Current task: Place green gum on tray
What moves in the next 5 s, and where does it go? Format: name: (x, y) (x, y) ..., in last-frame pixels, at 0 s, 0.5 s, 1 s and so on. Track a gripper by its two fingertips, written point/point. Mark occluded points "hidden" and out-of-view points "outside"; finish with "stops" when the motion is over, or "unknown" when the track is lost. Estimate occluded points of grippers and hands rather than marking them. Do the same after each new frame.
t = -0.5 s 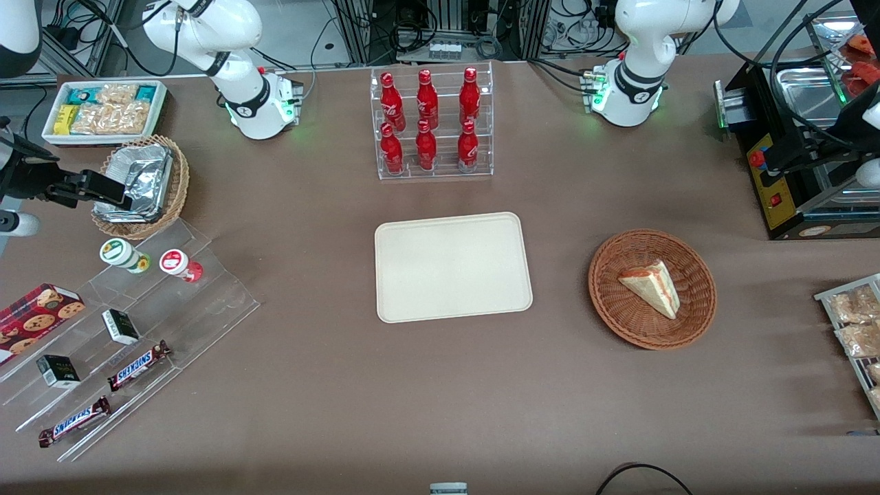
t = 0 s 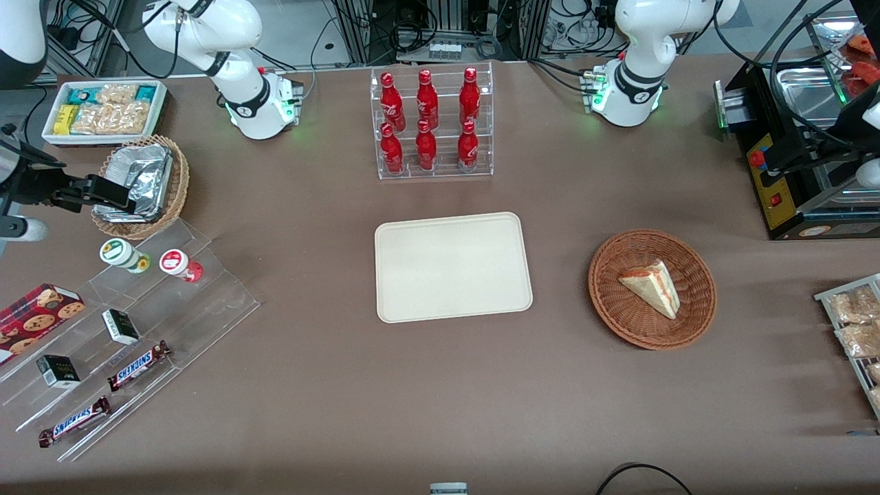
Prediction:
green-lidded gum bottle: (124, 256) (124, 256) (124, 256) (124, 256) (124, 256) (124, 256) (124, 256) (124, 256) (122, 257) (118, 260) (195, 252)
gripper: (83, 208)/(132, 209) (93, 235)/(138, 224) (75, 260)/(117, 234) (92, 257)/(129, 232) (99, 259)/(136, 234) (101, 261)/(138, 236) (102, 263)/(139, 239) (102, 265)/(139, 240) (111, 263)/(134, 248) (104, 268)/(129, 249) (184, 255)/(210, 239)

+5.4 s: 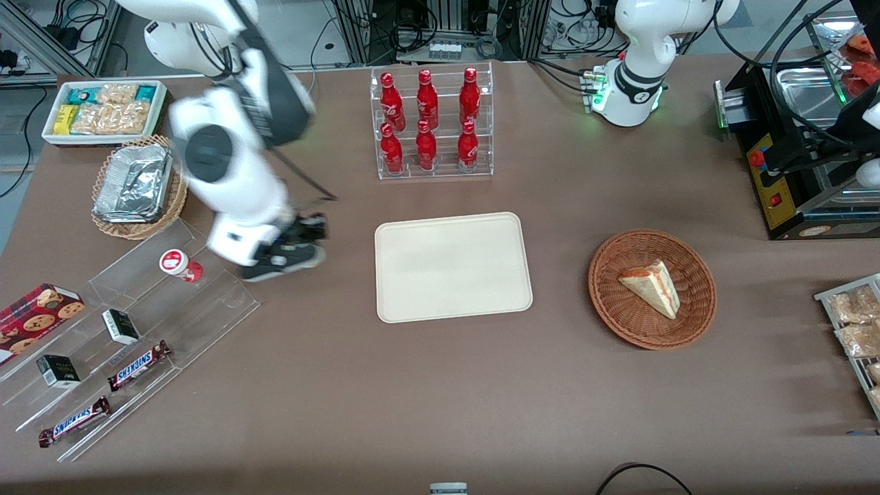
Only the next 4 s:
gripper: (290, 254)/(317, 246) (414, 259)/(438, 260) (434, 265)/(457, 267) (440, 261)/(462, 263) (432, 262)/(468, 265) (395, 253)/(436, 255) (263, 237)/(310, 237) (132, 231)/(180, 231) (80, 226)/(128, 225)

